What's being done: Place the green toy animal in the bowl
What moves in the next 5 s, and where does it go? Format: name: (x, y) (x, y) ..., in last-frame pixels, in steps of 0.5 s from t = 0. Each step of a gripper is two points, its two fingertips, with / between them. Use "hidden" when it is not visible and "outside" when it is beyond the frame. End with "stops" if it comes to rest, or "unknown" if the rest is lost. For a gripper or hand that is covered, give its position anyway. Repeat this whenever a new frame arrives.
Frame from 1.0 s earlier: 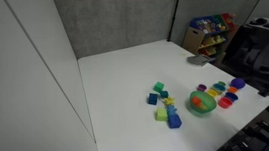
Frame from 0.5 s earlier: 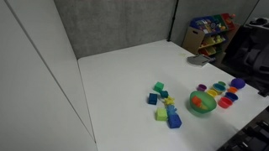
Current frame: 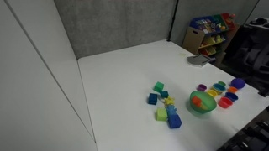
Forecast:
gripper: outside (236, 52)/(232, 61) (210, 51)/(202, 59) (205, 52)/(198, 59) (189, 60)/(181, 65) (176, 73)/(168, 78) (173, 81)/(166, 88) (172, 86)/(165, 93) (169, 88)/(163, 96) (170, 89)/(164, 97) (169, 91)/(166, 95)

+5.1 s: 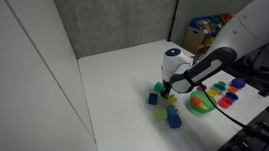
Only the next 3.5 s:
dark green toy animal: (165, 94) (170, 89) (180, 85) (198, 91) (204, 98) stops
gripper: (169, 92)/(167, 94) (172, 87)/(171, 88) (183, 83)/(182, 83) (203, 89)/(201, 90) (221, 92)/(216, 96) (226, 89)/(215, 97) (228, 78)/(217, 84) (244, 62)/(231, 67)

